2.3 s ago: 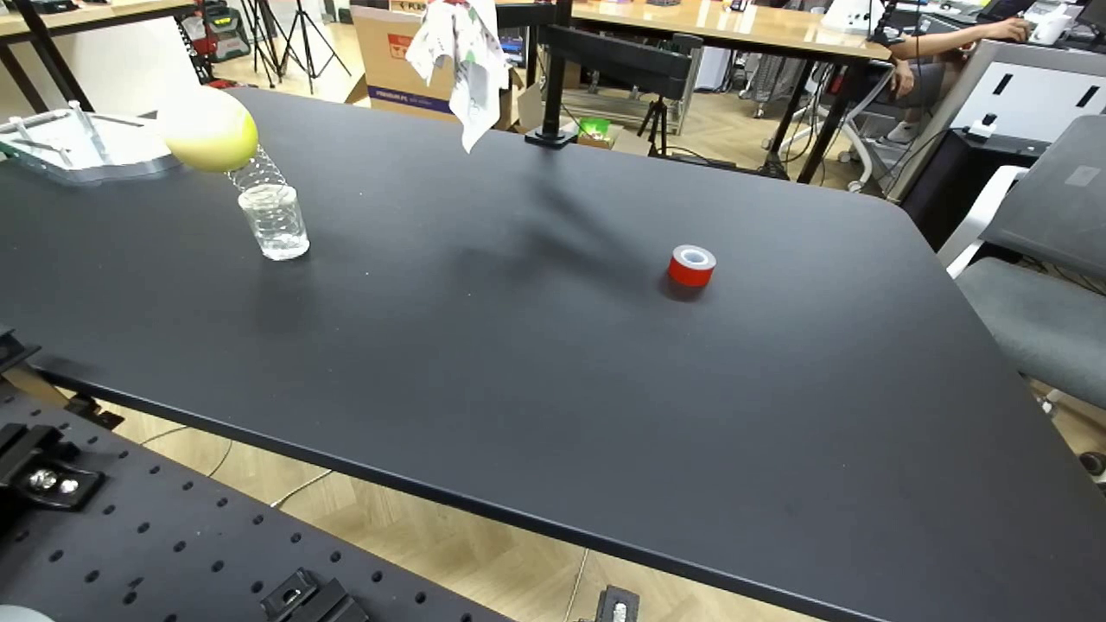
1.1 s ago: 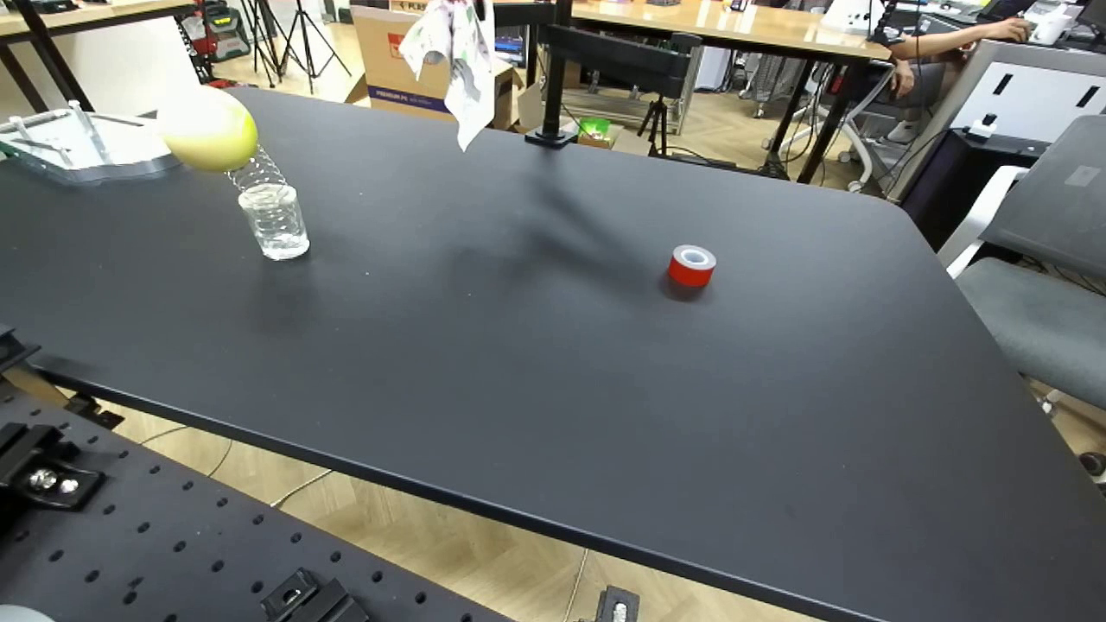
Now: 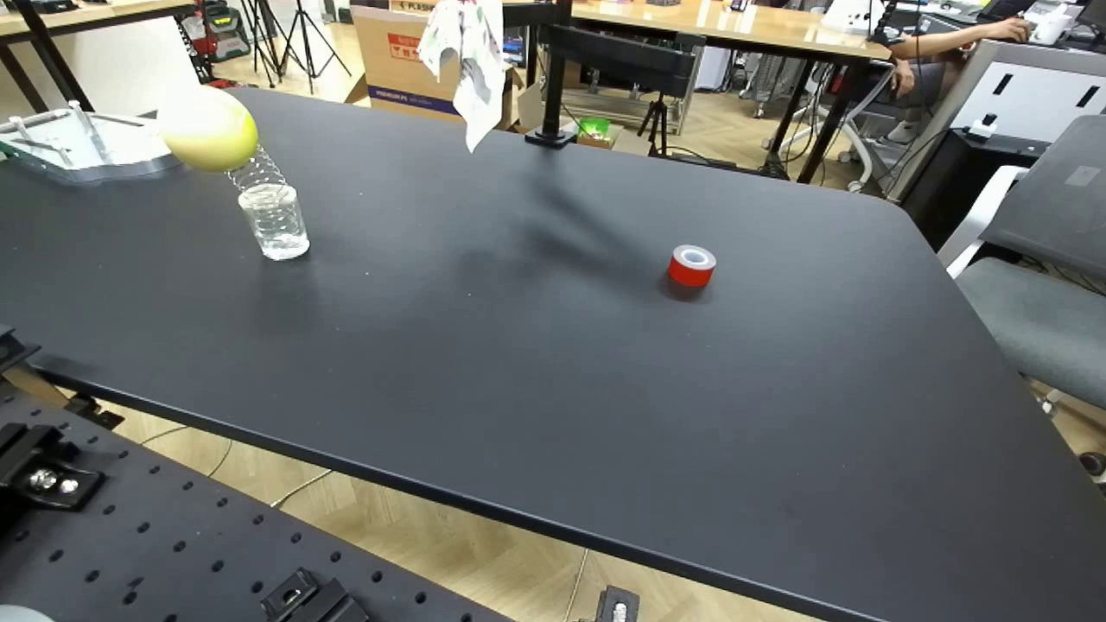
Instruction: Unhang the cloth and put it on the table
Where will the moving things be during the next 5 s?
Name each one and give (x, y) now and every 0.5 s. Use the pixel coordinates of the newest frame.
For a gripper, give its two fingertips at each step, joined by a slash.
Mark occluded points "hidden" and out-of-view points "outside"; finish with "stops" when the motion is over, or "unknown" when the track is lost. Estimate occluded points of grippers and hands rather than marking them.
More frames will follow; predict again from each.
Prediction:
white patterned cloth: (467, 57) (467, 57) (467, 57) (471, 52) (479, 29) (543, 41) (564, 95) (557, 155) (554, 210) (556, 237) (556, 237)
black robot gripper: outside outside outside outside outside outside (570, 17)/(579, 21) (560, 90)/(570, 94) (546, 132)/(571, 140) (520, 118)/(579, 138) (501, 98)/(581, 126)

